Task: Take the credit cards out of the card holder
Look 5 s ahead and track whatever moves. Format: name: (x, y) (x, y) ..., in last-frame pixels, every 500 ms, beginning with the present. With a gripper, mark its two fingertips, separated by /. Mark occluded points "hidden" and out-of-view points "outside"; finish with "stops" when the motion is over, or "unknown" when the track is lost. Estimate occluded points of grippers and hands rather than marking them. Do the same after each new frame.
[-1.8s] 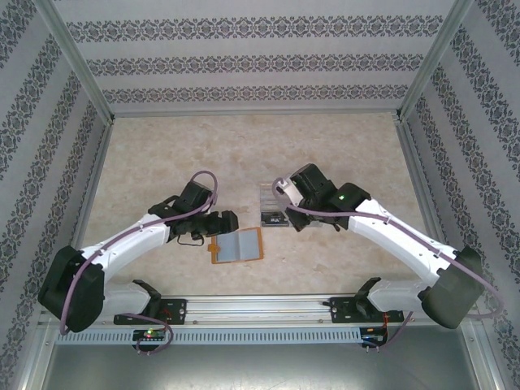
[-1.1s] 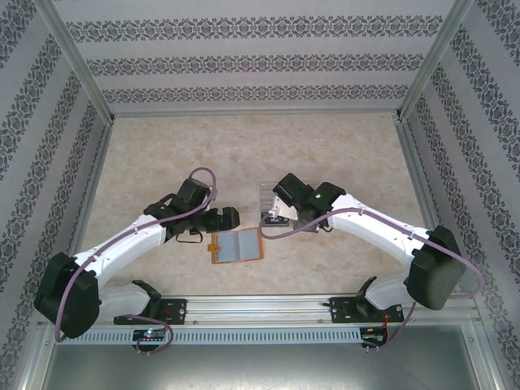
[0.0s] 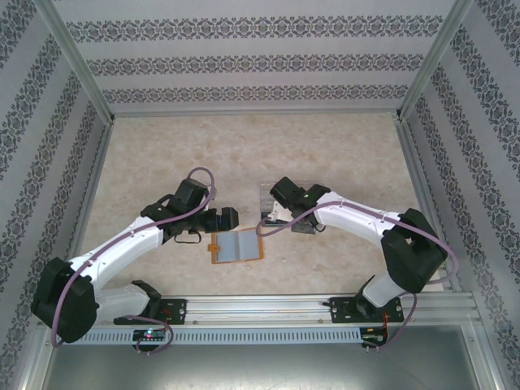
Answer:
robot's left gripper: (210, 224)/(236, 221) (210, 224)/(236, 221) (213, 227)/(236, 224) (212, 231)/(230, 226) (210, 241)/(223, 235) (212, 243)/(225, 238) (213, 237)/(225, 232) (219, 241)/(230, 236) (225, 241)/(236, 235) (224, 239)/(239, 232) (237, 241)/(249, 236)
robot's right gripper: (306, 217)/(306, 216) (308, 208)/(311, 200) (293, 208)/(295, 205) (268, 221)/(268, 221) (264, 238)/(265, 238) (262, 244)/(262, 244) stops

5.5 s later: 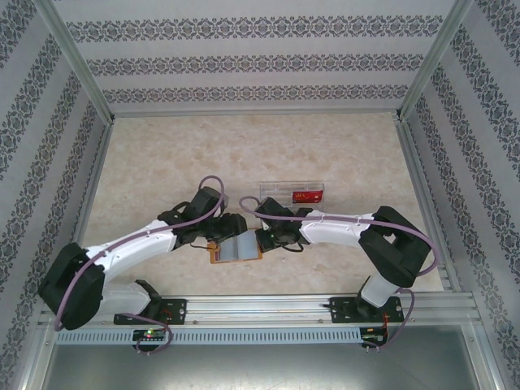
robot's left gripper: (236, 233)/(246, 229) (220, 245)/(230, 241) (226, 245)/(236, 240) (236, 240)/(246, 236) (225, 232)/(236, 227) (216, 244)/(227, 238) (223, 243)/(233, 238) (223, 243)/(244, 232) (220, 239)/(242, 229) (219, 241)/(226, 238) (217, 247)/(223, 245)
robot's right gripper: (262, 242)/(262, 242) (262, 244)/(262, 244) (261, 244)/(262, 244) (261, 244)/(262, 244) (261, 244)/(262, 244) (261, 244)/(261, 244) (261, 244)/(261, 244) (260, 244)/(261, 244) (262, 233)/(264, 232) (249, 230)/(251, 230) (239, 239)/(242, 239)

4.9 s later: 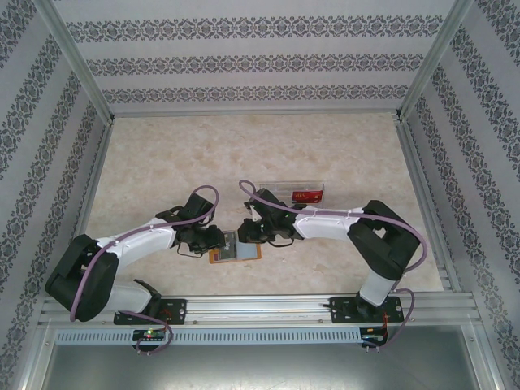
black VIP card: (227, 245) (229, 245) (229, 245) (230, 245) (235, 245) (247, 243) (256, 230) (288, 227) (284, 228) (280, 228) (277, 229)
robot's left gripper: (217, 247)/(223, 245) (219, 247)/(224, 245) (219, 247)/(224, 245) (220, 247)/(221, 246) (221, 246)/(221, 246) (221, 246)/(221, 246) (216, 245)/(220, 244) (204, 226)/(229, 219) (193, 221)/(219, 214) (188, 225)/(214, 217) (187, 226)/(214, 218)
robot's right gripper: (240, 238)/(243, 238) (235, 241)/(239, 242) (237, 245)/(239, 245) (238, 246)/(238, 247) (245, 245)/(245, 245) (255, 242)/(255, 242) (262, 231)/(262, 231) (283, 219)/(284, 219) (286, 215)/(286, 214) (282, 216)/(282, 215) (280, 217)/(280, 217)

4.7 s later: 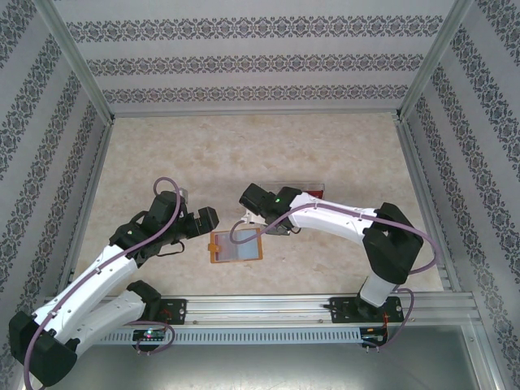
black VIP card: (278, 228) (276, 229) (275, 225) (276, 217) hidden hidden hidden hidden hidden hidden hidden
robot's left gripper: (188, 226)/(214, 218) (187, 227)/(213, 219) (187, 228)/(213, 220) (187, 229)/(214, 221) (202, 234)/(218, 229) (212, 241)/(221, 237) (213, 246)/(223, 242) (218, 246)/(227, 242) (224, 243)/(235, 238) (219, 239)/(230, 235) (213, 242)/(225, 238)
robot's right gripper: (280, 216)/(280, 216) (279, 218)/(279, 217) (281, 217)/(283, 209) (286, 204)/(289, 198) (267, 211)/(268, 211) (259, 239)/(259, 238) (260, 242)/(260, 241) stops

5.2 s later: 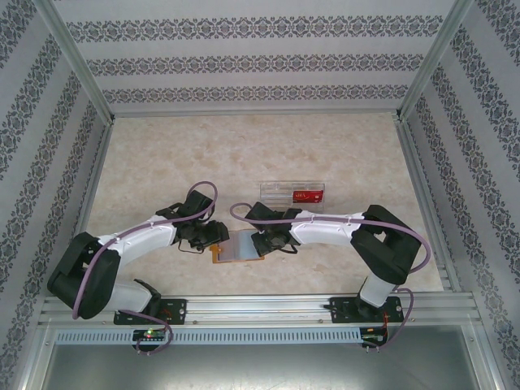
robot's left gripper: (214, 243)/(226, 238) (214, 240)/(226, 236) (218, 242)/(229, 237) (222, 241)/(238, 234) (222, 240)/(244, 230) (215, 239)/(238, 230) (212, 242)/(235, 233) (213, 238)/(236, 229) (217, 241)/(239, 232) (221, 239)/(243, 230) (226, 238)/(248, 229)

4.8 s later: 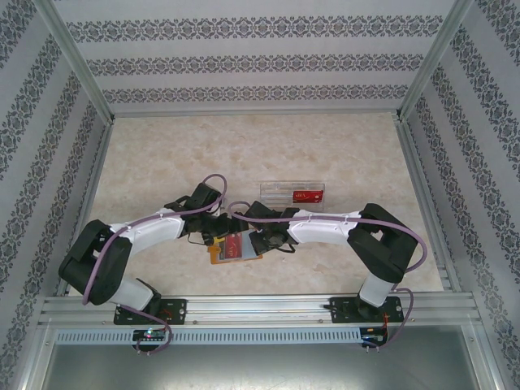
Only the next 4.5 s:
robot's left gripper: (225, 238)/(247, 230) (222, 236)/(246, 227) (217, 235)/(230, 231) (214, 245)/(219, 243) (215, 245)/(220, 244) (216, 245)/(220, 244) (216, 245)/(220, 244) (217, 244)/(218, 244) (217, 244)/(220, 243) (216, 244)/(224, 242)
robot's right gripper: (261, 243)/(261, 243) (262, 243)/(264, 242) (251, 236)/(254, 235) (234, 241)/(237, 241) (232, 243)/(235, 243) (235, 243)/(238, 244) (234, 245)/(237, 245) (235, 245)/(236, 245) (240, 242)/(241, 242) (235, 243)/(237, 243)

